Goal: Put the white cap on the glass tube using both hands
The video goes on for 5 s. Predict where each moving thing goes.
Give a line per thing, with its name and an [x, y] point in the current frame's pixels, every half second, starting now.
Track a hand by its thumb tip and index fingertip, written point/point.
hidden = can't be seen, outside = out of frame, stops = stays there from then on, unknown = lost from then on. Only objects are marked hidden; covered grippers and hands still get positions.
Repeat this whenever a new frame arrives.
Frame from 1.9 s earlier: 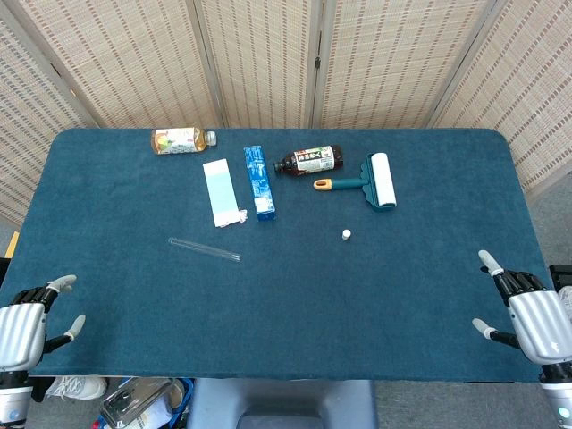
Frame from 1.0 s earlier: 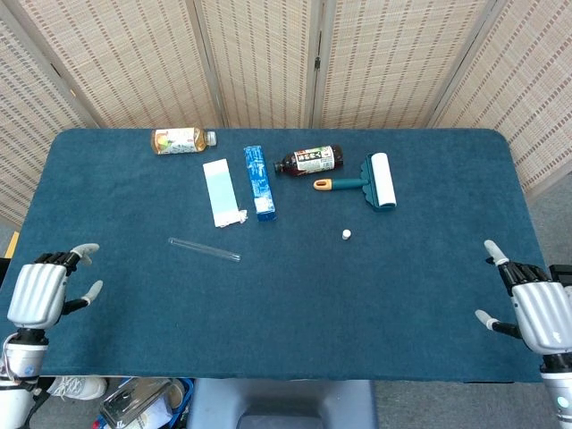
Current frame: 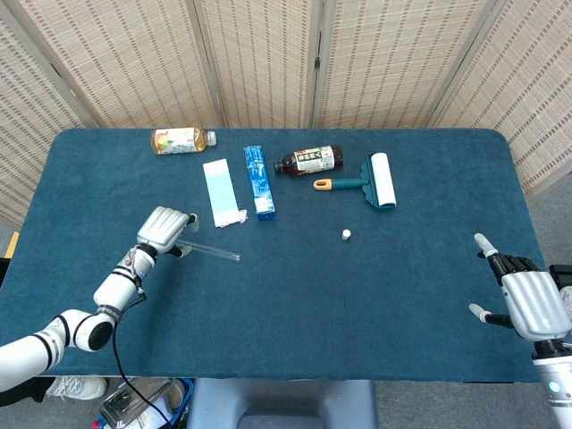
clear glass tube: [205, 249] [205, 249] [205, 249] [206, 249] [203, 249] [185, 249] [169, 258] [166, 269] [168, 273] stops
left robot hand: [189, 248]/[196, 229] [198, 253]/[202, 239] [208, 255]/[211, 243] [210, 256]/[213, 245] [208, 254]/[210, 244] [195, 254]/[196, 243] [181, 263]/[182, 251] [179, 274]/[180, 262] [181, 279]/[182, 267] stops
right robot hand: [471, 306]/[477, 235] [474, 307]/[480, 236] [479, 309]/[488, 238] [484, 310]/[494, 240] [484, 306]/[495, 235] [460, 284]/[461, 223] [414, 257]/[409, 220] [377, 242]/[374, 221] [355, 239]/[353, 222] [348, 239]/[346, 225] [345, 239]/[343, 227]

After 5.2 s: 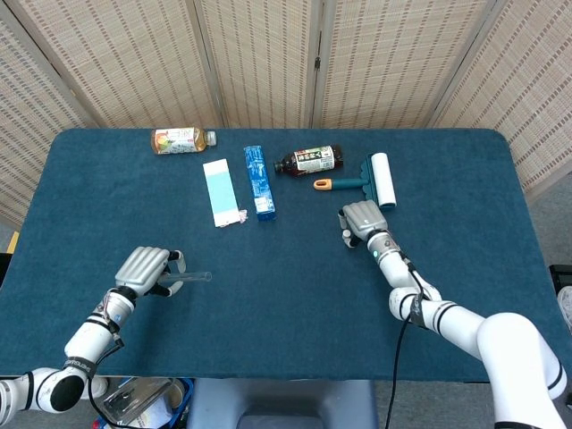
clear glass tube: [168, 277] [168, 277] [168, 271] [177, 250] [202, 242] [225, 243] [236, 247] [240, 248] [243, 249] stops
small white cap: [346, 234] [346, 234] [347, 233] [340, 233] [324, 238] [303, 241] [292, 241] [289, 242] [287, 242] stops
left robot hand: [181, 282]/[182, 271] [182, 282]/[183, 270] [182, 275]/[182, 263] [191, 253]/[191, 242] [215, 247]/[215, 235] [237, 248]/[237, 236] [247, 251]/[248, 239] [251, 252]/[251, 240] [253, 253]/[253, 241] [255, 256]/[255, 243] [258, 256]/[259, 245]
right robot hand: [345, 239]/[343, 227] [345, 238]/[344, 228] [345, 237]/[345, 227] [340, 238]/[338, 226] [325, 245]/[323, 231] [304, 248]/[302, 234] [294, 248]/[291, 234] [290, 249]/[287, 236] [288, 249]/[285, 236] [285, 250]/[283, 236] [282, 251]/[282, 240]

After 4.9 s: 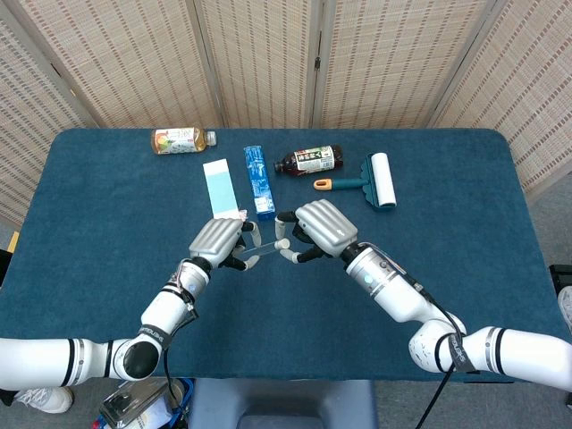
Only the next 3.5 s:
clear glass tube: [244, 253] [247, 251] [245, 250] [231, 251] [229, 254] [231, 254] [231, 246] [231, 246]
small white cap: [282, 244] [292, 249] [288, 256] [270, 256] [265, 259] [265, 262] [265, 255] [265, 255]
left robot hand: [257, 256]/[258, 245] [258, 256]/[259, 244] [249, 256]/[250, 244] [235, 256]/[236, 245] [232, 258]/[233, 248] [232, 257]/[236, 248] [220, 256]/[226, 237] [116, 269]/[118, 245]
right robot hand: [282, 251]/[280, 238] [280, 249]/[289, 245] [292, 243]/[297, 240] [344, 234]/[343, 224] [403, 239]/[403, 228] [416, 238]/[416, 227] [447, 240]/[448, 231] [488, 262]/[485, 234]

